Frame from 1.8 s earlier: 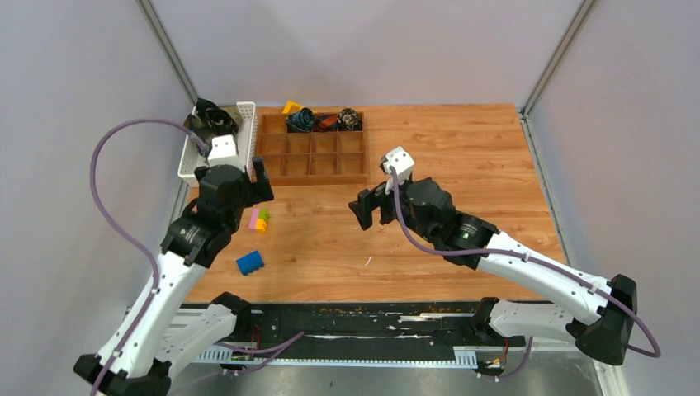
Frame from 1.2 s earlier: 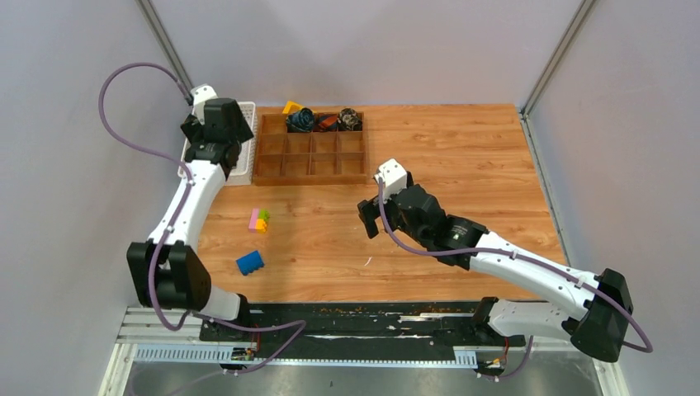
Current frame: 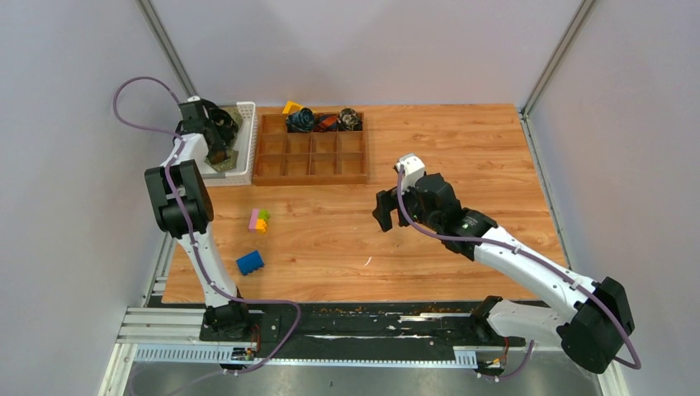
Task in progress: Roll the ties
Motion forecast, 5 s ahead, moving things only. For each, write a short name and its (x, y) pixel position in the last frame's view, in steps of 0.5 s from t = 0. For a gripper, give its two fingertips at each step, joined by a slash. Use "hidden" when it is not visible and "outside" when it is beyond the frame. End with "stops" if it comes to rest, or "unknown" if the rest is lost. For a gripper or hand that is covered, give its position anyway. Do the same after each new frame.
brown and green patterned tie: (219, 150) (222, 134) (259, 103) (328, 118) (374, 196) (400, 207) (406, 211) (406, 211) (406, 211) (406, 211) (407, 229)
robot's left gripper: (211, 146)/(216, 144) (217, 136)/(217, 136) (273, 40)/(273, 40) (371, 107)/(371, 107) (450, 205)/(450, 205) (464, 219)/(490, 233) (393, 198)/(422, 212) (330, 208)/(357, 210) (348, 193)/(360, 189) (361, 186)/(361, 186) (364, 213)/(364, 213)
robot's right gripper: (374, 213)/(402, 199) (375, 211)/(403, 198) (381, 207)/(409, 195) (442, 180)/(476, 183) (484, 184)/(518, 195) (506, 195)/(536, 209) (464, 205)/(492, 218) (426, 223)/(455, 232) (425, 231)/(453, 241) (426, 231)/(454, 241) (426, 240)/(453, 251)

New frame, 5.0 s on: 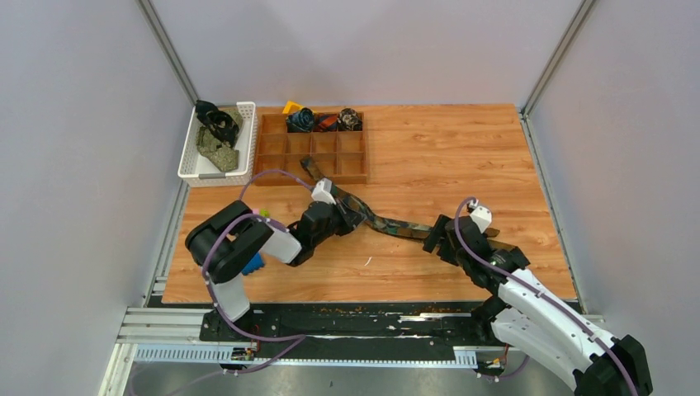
brown and green patterned tie: (407, 230) (412, 238) (415, 237) (417, 229) (419, 223) (416, 224) (416, 223) (419, 220) stops
robot's left gripper: (365, 215)/(365, 215) (355, 246)/(371, 241) (320, 215)/(347, 219) (338, 212)/(361, 220) (347, 228)/(367, 232) (354, 262)/(374, 267) (311, 240)/(335, 251) (287, 235)/(312, 247) stops
robot's right gripper: (426, 241)/(453, 252) (435, 252)/(459, 268) (446, 240)/(467, 257) (455, 225)/(471, 239) (457, 202)/(468, 210) (450, 181)/(466, 190) (437, 193)/(456, 198) (450, 164)/(466, 170) (452, 152)/(467, 157) (456, 160)/(463, 161) (462, 162)/(464, 163)

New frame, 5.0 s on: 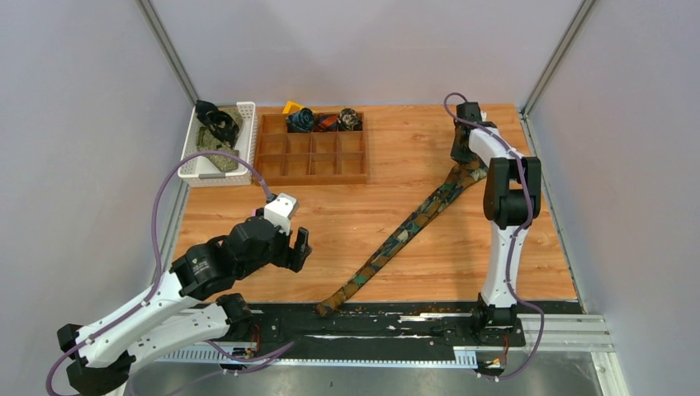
brown and green patterned tie: (421, 218) (422, 217) (423, 216) (424, 214) (425, 209) (427, 206) (427, 205) (427, 205) (426, 203) (419, 193) (418, 191)
robot's left gripper: (286, 236)/(311, 249) (285, 236)/(310, 249) (285, 236)/(310, 249) (286, 236)/(311, 249) (286, 236)/(311, 249) (286, 236)/(311, 249) (287, 246)/(316, 254) (291, 257)/(319, 261) (294, 262)/(320, 265) (294, 266)/(320, 269) (295, 266)/(314, 261)
robot's right gripper: (462, 162)/(464, 162) (479, 170)/(481, 171) (479, 169)/(480, 170) (475, 162)/(477, 163) (473, 155)/(475, 156) (472, 148)/(476, 150) (464, 126)/(480, 138) (396, 195)/(415, 199) (387, 234)/(402, 236) (379, 221)/(393, 222) (383, 215)/(398, 216)

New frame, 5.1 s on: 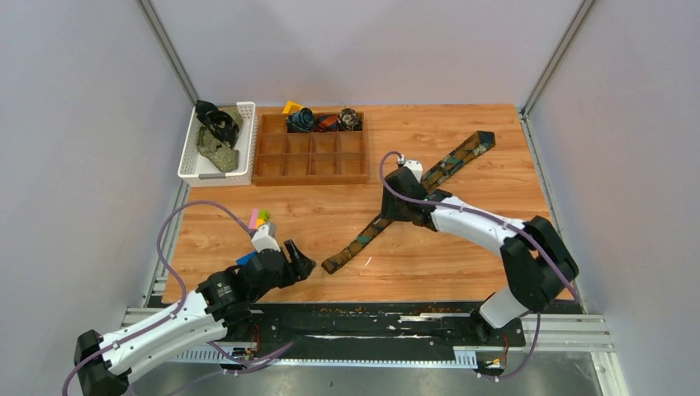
brown and green patterned tie: (418, 191) (418, 191) (418, 191) (418, 191) (418, 191) (415, 193) (409, 196) stops
robot's left gripper: (296, 268)/(314, 262) (309, 269)/(320, 262) (318, 268)/(327, 262) (321, 268)/(328, 263) (324, 268)/(325, 267) (321, 265)/(321, 265) (315, 262)/(315, 262) (315, 261)/(315, 261) (310, 266)/(310, 266) (307, 269)/(308, 269) (303, 273)/(312, 267)
robot's right gripper: (384, 211)/(400, 212) (388, 215)/(404, 215) (389, 219)/(405, 218) (390, 220)/(405, 219) (389, 220)/(404, 219) (385, 219)/(398, 217) (336, 253)/(339, 251) (320, 260)/(321, 259) (322, 259)/(323, 258) (315, 255)/(316, 255) (319, 260)/(320, 259)

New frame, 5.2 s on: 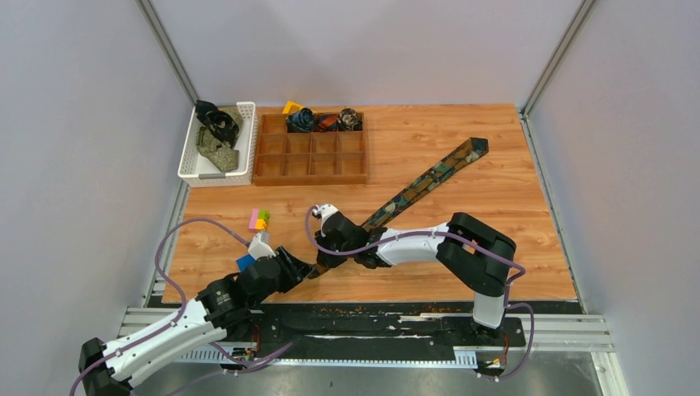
robot's left gripper: (305, 272)/(312, 267) (305, 276)/(313, 271) (312, 270)/(312, 270) (306, 269)/(306, 269) (304, 271)/(304, 271) (301, 273)/(301, 273) (298, 275)/(298, 275) (302, 268)/(302, 268) (313, 260)/(313, 260) (319, 255)/(319, 255) (326, 251)/(326, 251)
robot's right gripper: (319, 260)/(320, 260) (318, 260)/(319, 260) (318, 260)/(319, 260) (317, 257)/(318, 256) (319, 265)/(320, 265) (320, 262)/(321, 261) (315, 261)/(316, 261) (313, 263)/(314, 262) (318, 264)/(319, 263) (329, 252)/(330, 252) (347, 251)/(348, 251)

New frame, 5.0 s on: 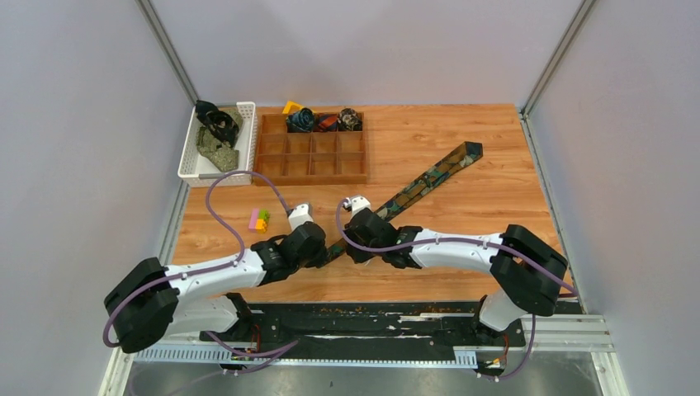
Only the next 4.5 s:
robot's left gripper: (327, 251)/(327, 251) (327, 249)/(337, 247) (327, 249)/(331, 247) (324, 248)/(324, 248) (323, 248)/(323, 248) (320, 248)/(325, 246) (307, 255)/(315, 252) (305, 264)/(315, 259) (309, 258)/(320, 252) (315, 257)/(319, 254)
robot's right gripper: (348, 252)/(349, 251) (349, 254)/(350, 253) (342, 255)/(344, 254) (331, 250)/(336, 248) stops

